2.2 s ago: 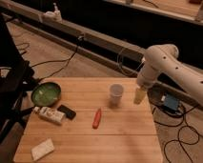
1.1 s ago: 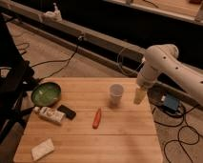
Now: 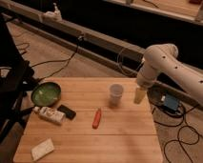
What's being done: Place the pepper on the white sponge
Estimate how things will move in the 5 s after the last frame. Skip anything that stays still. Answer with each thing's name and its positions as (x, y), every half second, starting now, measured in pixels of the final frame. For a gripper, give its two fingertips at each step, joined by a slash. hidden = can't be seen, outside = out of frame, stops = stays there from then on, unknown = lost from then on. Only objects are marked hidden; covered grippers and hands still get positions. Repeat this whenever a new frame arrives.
red pepper: (97, 119) (97, 119) (97, 119) (97, 119) (97, 119) (97, 119) (97, 120) (96, 121) (94, 114) (77, 112) (57, 111)
robot's right gripper: (136, 102)/(136, 83) (125, 103)/(119, 84) (106, 106)/(95, 88) (103, 108)/(91, 90) (103, 116)/(90, 99) (100, 124)/(90, 107) (100, 128)/(93, 110) (99, 123)/(96, 115) (97, 113)/(96, 112) (84, 108)/(83, 106) (61, 111)/(60, 110)

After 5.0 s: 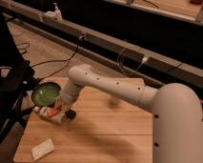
red pepper: (57, 111) (56, 112) (47, 121) (42, 131) (38, 139) (34, 148) (37, 151) (39, 150) (40, 150) (41, 151) (43, 150)
robot's right gripper: (61, 111)/(60, 110) (60, 111)/(59, 110) (52, 119)/(51, 118) (41, 133)/(40, 133) (38, 145)/(36, 144) (39, 146)/(37, 145) (41, 150)/(40, 148) (49, 153)/(36, 142) (52, 154)/(35, 138) (53, 153)/(36, 137) (60, 149)/(44, 131)

